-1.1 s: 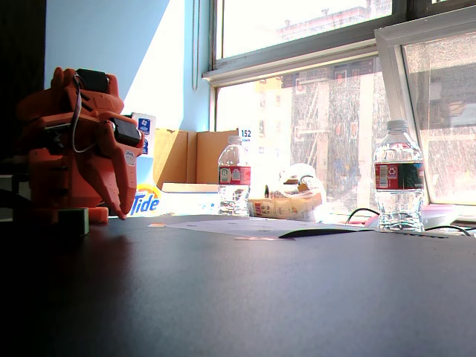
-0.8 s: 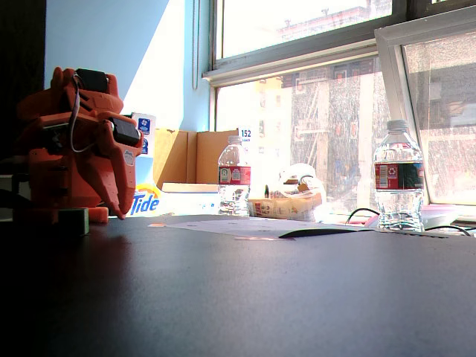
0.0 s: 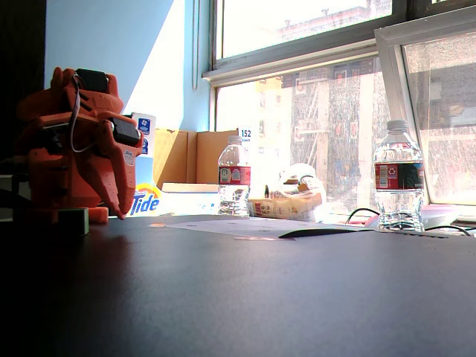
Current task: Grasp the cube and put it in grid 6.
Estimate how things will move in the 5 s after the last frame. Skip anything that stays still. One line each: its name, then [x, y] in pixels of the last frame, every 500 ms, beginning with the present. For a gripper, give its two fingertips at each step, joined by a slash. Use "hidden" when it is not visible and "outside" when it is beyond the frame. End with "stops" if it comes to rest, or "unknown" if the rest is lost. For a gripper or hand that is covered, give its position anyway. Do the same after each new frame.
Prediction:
green cube: [74, 222] [74, 222] [74, 222] [74, 222] [74, 222] [74, 222] [74, 222] [74, 222] [81, 217] [136, 158] [195, 151]
orange gripper: [123, 219]/[126, 214] [123, 219]/[126, 214] [119, 218]/[128, 210] [96, 190]/[99, 186] [83, 181]/[83, 180] [84, 200]/[85, 200] [81, 214]/[82, 214] [70, 220]/[68, 221] [75, 217]/[74, 218] [124, 155]/[135, 155] [180, 150]/[201, 150]

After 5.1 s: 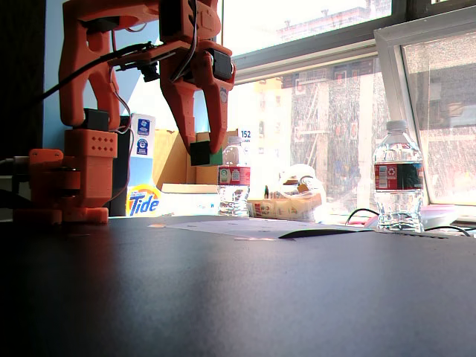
green cube: [206, 153] [226, 185] [226, 198] [226, 212] [225, 219] stops
orange gripper: [191, 153]/[214, 152] [213, 185]/[237, 185] [212, 186]/[245, 186] [212, 187]/[253, 187] [201, 155]/[227, 152] [165, 113]/[170, 108] [129, 155]/[132, 150] [114, 196]/[116, 191] [111, 208]/[113, 203] [107, 221]/[109, 216] [107, 221]/[109, 216]

